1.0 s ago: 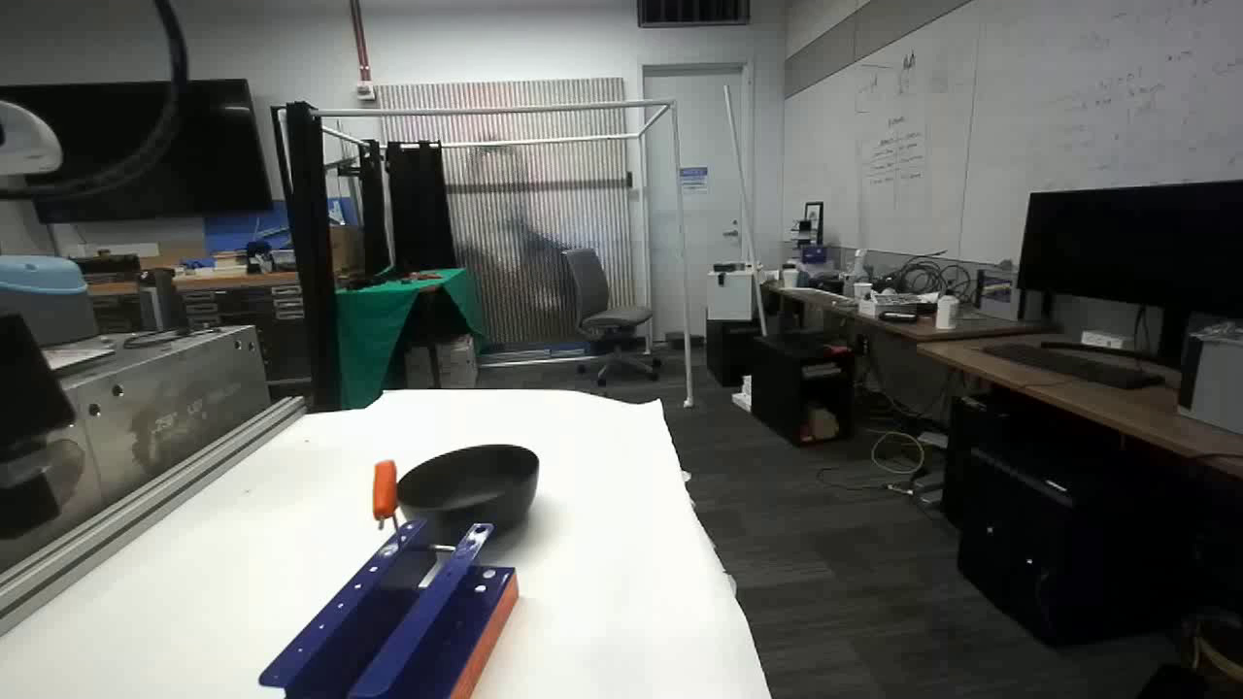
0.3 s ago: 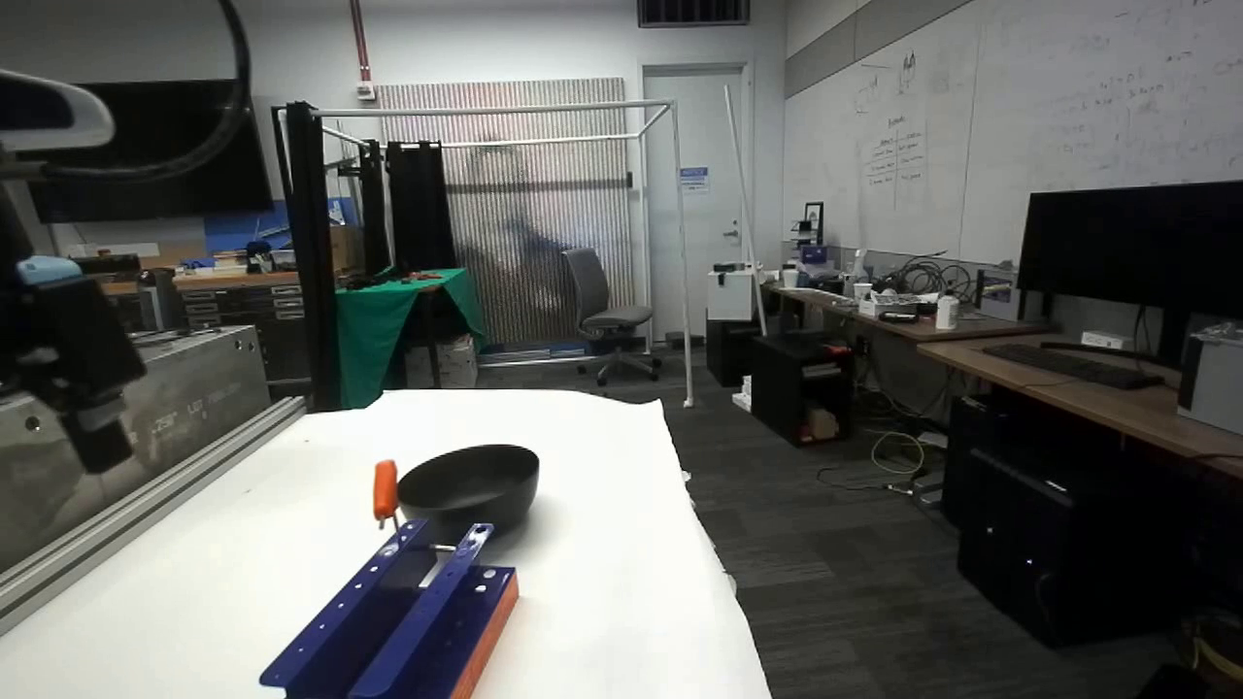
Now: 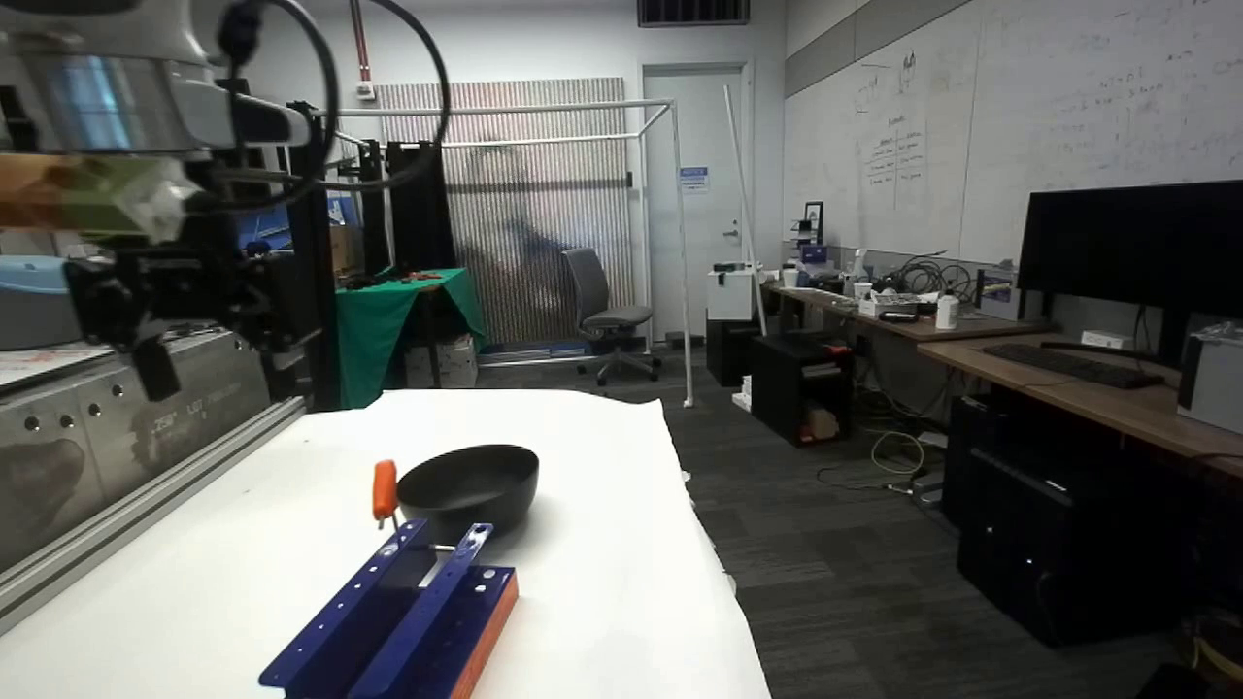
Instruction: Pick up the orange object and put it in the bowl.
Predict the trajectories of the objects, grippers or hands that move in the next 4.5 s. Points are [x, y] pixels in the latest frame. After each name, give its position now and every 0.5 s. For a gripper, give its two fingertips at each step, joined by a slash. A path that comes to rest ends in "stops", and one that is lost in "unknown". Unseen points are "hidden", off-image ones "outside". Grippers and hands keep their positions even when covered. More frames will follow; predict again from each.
orange T-handle hex key: [388, 501] [388, 501] [388, 501] [372, 452] [356, 402] [379, 400] [428, 429] [456, 460] [436, 490] [424, 504]
gripper: [279, 396]/[166, 396] [411, 451]/[318, 447] [423, 489]/[351, 486] [385, 487]/[364, 486] [370, 421]/[349, 420] [363, 300]/[344, 301] [423, 392]/[408, 393] [456, 466]/[443, 467] [438, 464]/[424, 464] [423, 474]/[378, 470]

